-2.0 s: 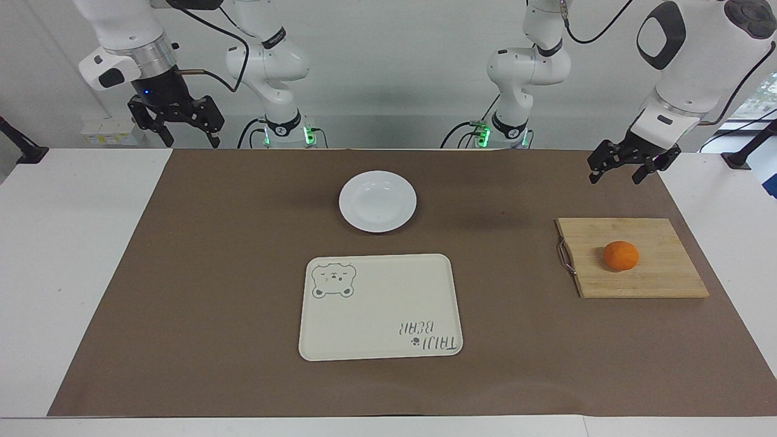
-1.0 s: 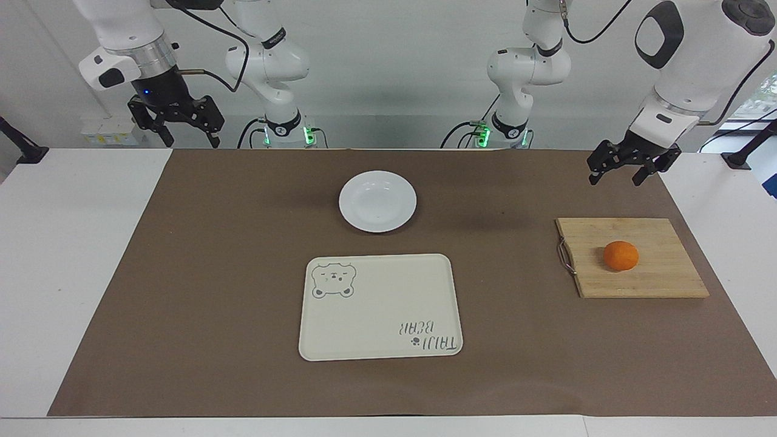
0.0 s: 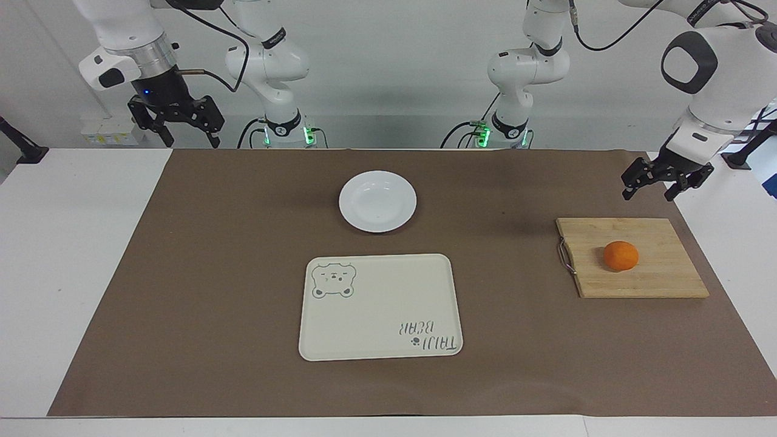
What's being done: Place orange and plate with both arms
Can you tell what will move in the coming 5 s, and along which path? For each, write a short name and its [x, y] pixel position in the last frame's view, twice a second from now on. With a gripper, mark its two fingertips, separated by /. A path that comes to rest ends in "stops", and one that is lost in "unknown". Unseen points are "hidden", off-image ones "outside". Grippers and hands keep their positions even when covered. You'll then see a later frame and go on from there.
orange: [620, 256] [620, 256] [620, 256] [623, 256] [627, 257] [636, 256] [636, 241] [622, 203] [598, 191] [545, 192] [484, 196]
robot's left gripper: [629, 197]/[668, 198] [631, 222]/[668, 222] [619, 248]/[653, 248] [611, 261]/[645, 260] [612, 267]/[637, 269] [618, 267]/[645, 268] [618, 254]/[646, 253] [598, 212]/[627, 212] [585, 200]/[614, 200] [523, 203]/[552, 201] [468, 206]/[495, 203]

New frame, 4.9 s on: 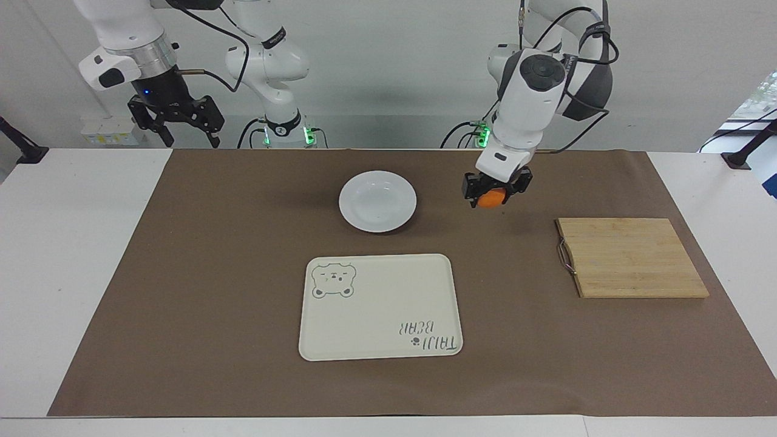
orange: [490, 195] [428, 200] [401, 196] [387, 189] [376, 195] stops
robot's left gripper: [474, 206]/[501, 203] [415, 212]/[440, 207] [387, 208]/[410, 203] [375, 200]/[397, 195] [361, 207]/[385, 200] [382, 208]/[411, 198] [435, 219]/[469, 214] [508, 223]/[547, 221] [570, 216]/[610, 216] [595, 189]/[635, 189] [596, 165]/[637, 166]
robot's right gripper: [172, 143]/[215, 145] [170, 142]/[213, 144] [171, 142]/[214, 143] [171, 140]/[214, 142] [172, 140]/[215, 142] [212, 146]/[250, 139] [264, 173]/[292, 157] [306, 193]/[326, 176] [322, 204]/[339, 189] [330, 202]/[346, 189] [340, 198]/[352, 189]

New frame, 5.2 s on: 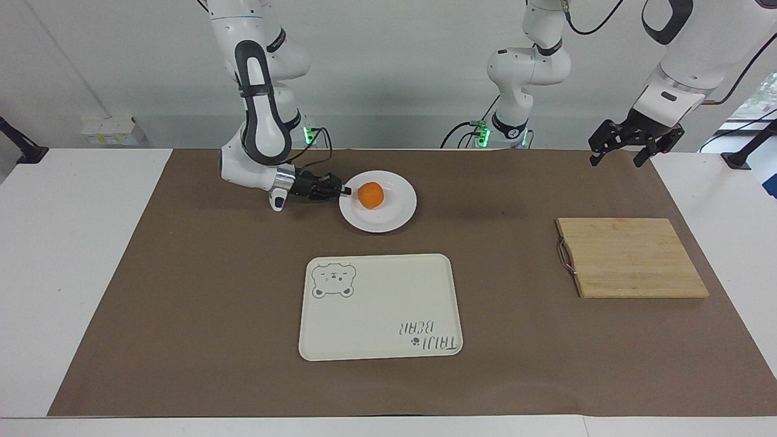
orange: [370, 194] [372, 195] [367, 199] [363, 223] [378, 266] [397, 310] [396, 310] stops
white plate: [378, 202] [379, 202] [375, 206] [371, 232] [379, 266] [388, 297] stops
robot's right gripper: [345, 196]/[350, 192] [348, 197]/[348, 197] [338, 197]/[338, 196] [335, 220]/[335, 220] [347, 265]/[347, 264] [352, 279]/[353, 279] [352, 278]/[353, 277] [345, 280]/[353, 277] [312, 274]/[337, 265] [268, 253]/[303, 247] [221, 229]/[258, 227]

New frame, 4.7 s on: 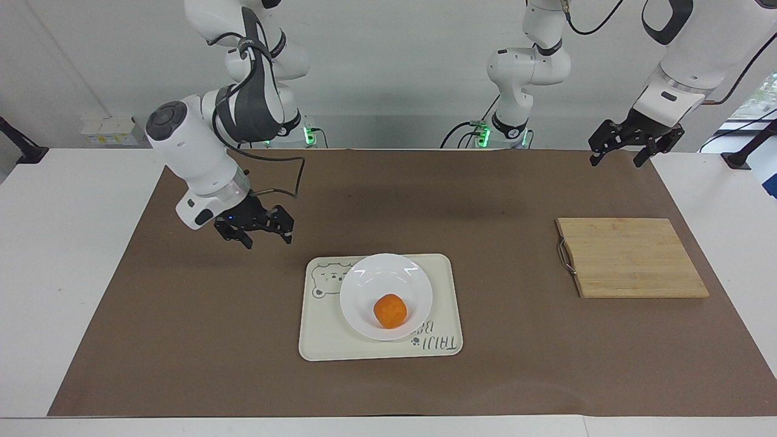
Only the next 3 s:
robot's right gripper: [252, 246]/[288, 241] [205, 221]/[243, 221] [182, 185]/[223, 186] [165, 141]/[209, 145] [177, 141]/[220, 144] stops

